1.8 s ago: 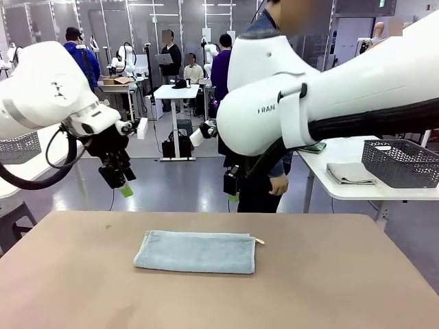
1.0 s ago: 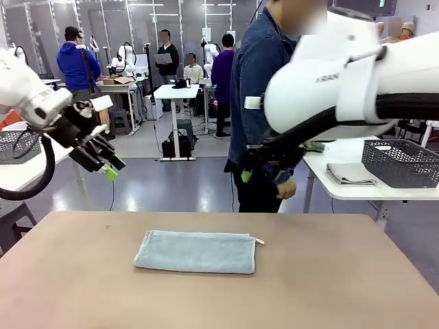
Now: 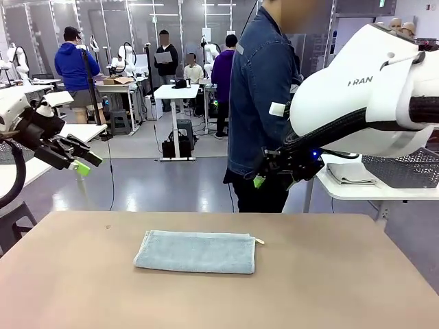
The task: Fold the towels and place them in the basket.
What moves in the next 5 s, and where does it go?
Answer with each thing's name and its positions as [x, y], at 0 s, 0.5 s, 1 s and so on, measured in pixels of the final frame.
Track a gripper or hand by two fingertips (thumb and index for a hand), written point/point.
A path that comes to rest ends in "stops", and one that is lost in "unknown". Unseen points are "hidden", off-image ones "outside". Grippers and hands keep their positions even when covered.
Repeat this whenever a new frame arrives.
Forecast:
darker green towel: hidden [345, 158] [352, 168] [351, 168] [351, 168] hidden hidden hidden hidden hidden hidden
hand on the left: outside [350, 162]/[358, 165] [329, 174]/[332, 179] [265, 181]/[261, 186] outside outside outside outside [282, 161]/[278, 167] [258, 165]/[254, 170] [233, 169]/[230, 173]
hand on the right: outside outside outside outside outside [284, 80]/[287, 84] [296, 108]/[300, 112] [321, 106]/[327, 106] [342, 118]/[350, 117] [341, 114]/[348, 112] [339, 110]/[346, 107]
robot's right gripper: [284, 187]/[257, 183] [284, 187]/[257, 183] [282, 207]/[255, 203] [276, 228]/[249, 222] [267, 242]/[241, 235] [263, 254]/[237, 249] [258, 257]/[234, 252] [259, 258]/[235, 254] [256, 256]/[233, 251] stops

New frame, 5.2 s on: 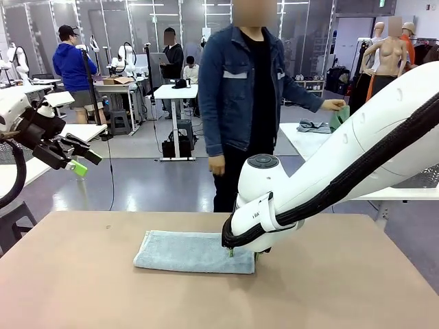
light blue towel: [196, 252] [196, 252] [196, 252] [196, 252] [197, 252] [209, 252] [226, 249] [227, 245] [213, 245] [209, 247] [204, 249]
green towel with white tag: [340, 121] [317, 133] [294, 147] [265, 154] [249, 158] [254, 163] [252, 167] [243, 175] [217, 186] hidden hidden
hand on the left: [224, 170]/[221, 175] [197, 173]/[195, 178] [190, 170]/[188, 175] [219, 150]/[217, 156] [250, 134]/[248, 141] [246, 142]/[245, 149] [233, 151]/[231, 158] [219, 156]/[217, 161] [194, 158]/[193, 164] outside outside
hand on the right: [339, 108]/[345, 105] [316, 118]/[322, 117] [285, 133]/[289, 134] [262, 131]/[262, 135] [254, 125]/[251, 129] [256, 126]/[252, 130] [258, 131]/[254, 135] [259, 138]/[255, 143] outside outside [230, 162]/[233, 167]
robot's right gripper: [256, 257]/[232, 253] [251, 258]/[232, 255] [248, 257]/[235, 256] [245, 257]/[242, 256] [244, 256]/[243, 256] [254, 253]/[253, 253] [273, 250]/[272, 249] [265, 218]/[264, 218] [224, 215]/[223, 215] [197, 223]/[196, 224] [188, 239]/[187, 240]

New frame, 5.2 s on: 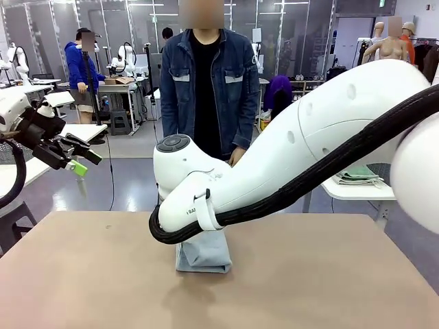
robot's right gripper: [187, 244]/[183, 244] [193, 242]/[175, 242] [194, 233]/[173, 232] [238, 218]/[207, 216] [261, 217]/[231, 213] [260, 217]/[230, 212] [260, 217]/[230, 212] [260, 217]/[230, 212] [256, 223]/[226, 218] [238, 241]/[209, 236] [234, 250]/[206, 243]

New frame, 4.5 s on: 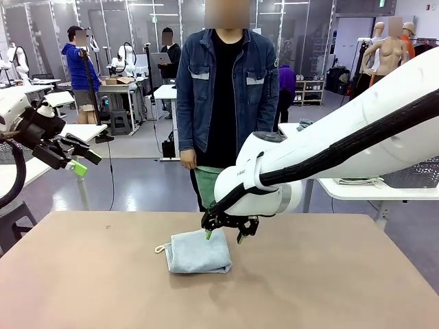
light blue towel: [199, 250] [199, 250] [199, 250] [199, 251] [200, 252] [200, 252] [206, 249] [233, 239] [271, 235] [309, 231] [328, 230]
green towel with white tag: [223, 199] [224, 199] [225, 199] [228, 199] [232, 199] [239, 199] [243, 199] [242, 199] [238, 200] [233, 201] [220, 204]
hand on the left: [195, 164]/[193, 169] [196, 164]/[194, 169] [198, 163]/[196, 169] [201, 163]/[199, 168] [206, 162]/[204, 168] [214, 162]/[211, 168] [219, 164]/[217, 169] [222, 163]/[219, 168] [216, 165]/[214, 170] [211, 167]/[209, 172] [194, 171]/[192, 176]
hand on the right: outside outside outside outside outside outside outside [268, 165]/[271, 169] [264, 167]/[266, 172] [259, 168]/[261, 174] [245, 170]/[247, 176]
robot's right gripper: [238, 241]/[209, 236] [234, 250]/[206, 243] [228, 252]/[210, 247] [222, 251]/[217, 250] [221, 250]/[219, 250] [221, 250]/[219, 250] [226, 250]/[224, 249] [253, 242]/[251, 242] [300, 237]/[298, 237] [335, 235]/[333, 234] [352, 235]/[344, 234]

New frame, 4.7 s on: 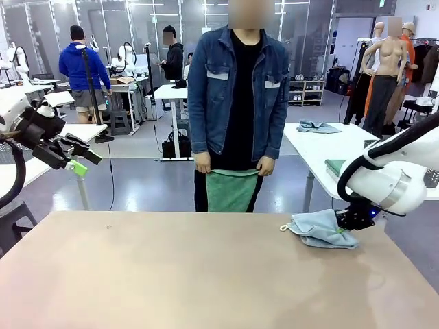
light blue towel: [324, 230] [331, 230] [338, 233] stops
green towel with white tag: [231, 202] [212, 205] [193, 206] [193, 207] [201, 211] [209, 215] [217, 219] [221, 217] [214, 182] [204, 187] [199, 279]
hand on the left: [209, 168]/[207, 173] [185, 173]/[182, 178] [164, 175]/[161, 180] [163, 181]/[160, 185] [171, 184]/[169, 188] [179, 186]/[177, 191] [188, 188]/[185, 193] [192, 182]/[189, 187] [175, 131]/[171, 136] [154, 123]/[152, 129] [156, 228]/[155, 236]
hand on the right: [257, 169]/[259, 175] [237, 171]/[239, 178] [217, 173]/[219, 180] [215, 172]/[219, 178] [226, 176]/[229, 183] [236, 181]/[238, 187] [247, 185]/[248, 191] [253, 185]/[254, 190] [260, 137]/[263, 143] [263, 128]/[267, 136] [248, 236]/[252, 243]
robot's right gripper: [342, 234]/[340, 234] [357, 236]/[344, 233] [380, 232]/[359, 228] [397, 194]/[373, 188] [409, 177]/[380, 170] [415, 181]/[385, 175] stops

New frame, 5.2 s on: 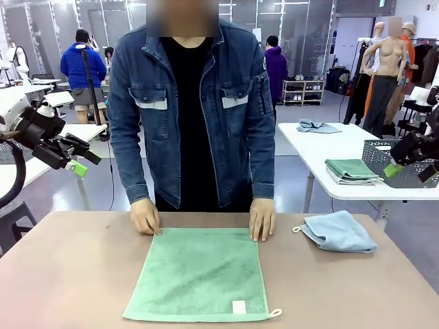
hand on the left: [159, 225]/[160, 234] [187, 210]/[188, 215] [238, 188]/[236, 194] [270, 174]/[268, 180] [274, 184]/[268, 190] outside [302, 187]/[296, 192] outside outside outside outside
hand on the right: [251, 233]/[255, 241] [257, 217]/[262, 227] [270, 188]/[279, 196] [273, 162]/[284, 167] [273, 143]/[281, 145] outside outside outside outside outside outside
robot's left gripper: [85, 173]/[100, 161] [85, 173]/[100, 161] [96, 164]/[109, 150] [123, 169]/[131, 152] [125, 193]/[137, 173] [108, 212]/[124, 188] [102, 219]/[119, 194] [101, 219]/[117, 194] [101, 219]/[118, 194] [103, 242]/[119, 214] [102, 287]/[118, 256]
robot's right gripper: [416, 181]/[386, 174] [416, 181]/[386, 174] [401, 156]/[372, 157] [323, 130]/[314, 151] [273, 169]/[280, 202] [269, 189]/[279, 220] [264, 185]/[269, 214] [262, 187]/[265, 214] [262, 187]/[265, 215] [263, 208]/[268, 238] [263, 242]/[267, 274]

